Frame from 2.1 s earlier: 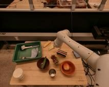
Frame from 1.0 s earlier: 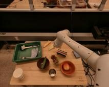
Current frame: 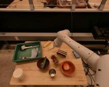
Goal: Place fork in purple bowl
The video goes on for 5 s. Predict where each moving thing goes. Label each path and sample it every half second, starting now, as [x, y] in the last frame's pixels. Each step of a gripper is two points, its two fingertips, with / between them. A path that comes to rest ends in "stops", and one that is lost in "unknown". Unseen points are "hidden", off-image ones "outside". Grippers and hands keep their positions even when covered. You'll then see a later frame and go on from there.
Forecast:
robot's right gripper: [58, 48]/[49, 50] [51, 46]/[43, 50] [51, 46]/[42, 50] [43, 42]/[35, 49] [34, 42]/[28, 49] [32, 44]/[27, 51] [30, 46]/[25, 54] [28, 48]/[24, 56] [26, 49]/[22, 57] [25, 51]/[22, 58] [26, 52]/[22, 59]

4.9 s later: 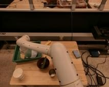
metal fork: [26, 58] [26, 58] [27, 58] [27, 58] [27, 58] [27, 58] [27, 58] [26, 57] [26, 55] [25, 54] [26, 53]
robot's right gripper: [26, 52]/[22, 59] [26, 53]/[23, 60] [26, 54]/[23, 60] [25, 56]/[25, 58] [25, 56]/[25, 58] [25, 56]/[25, 58] [25, 56]/[25, 58] [25, 56]/[25, 58] [25, 55]/[24, 57] [24, 53]/[23, 54] [25, 52]/[25, 54]

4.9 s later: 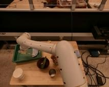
metal fork: [26, 53] [26, 53] [27, 54] [27, 54] [32, 56] [34, 57] [37, 59] [38, 60] [39, 61] [40, 61] [41, 62]
robot's right gripper: [25, 52]/[24, 54] [25, 52]/[24, 54] [26, 53]/[25, 55] [26, 53]/[25, 55] [30, 54]/[29, 56] [32, 55]/[31, 57] [35, 57]/[34, 59] [36, 59]/[35, 60] [37, 59]/[36, 61] [38, 57]/[35, 63] [40, 56]/[35, 66]

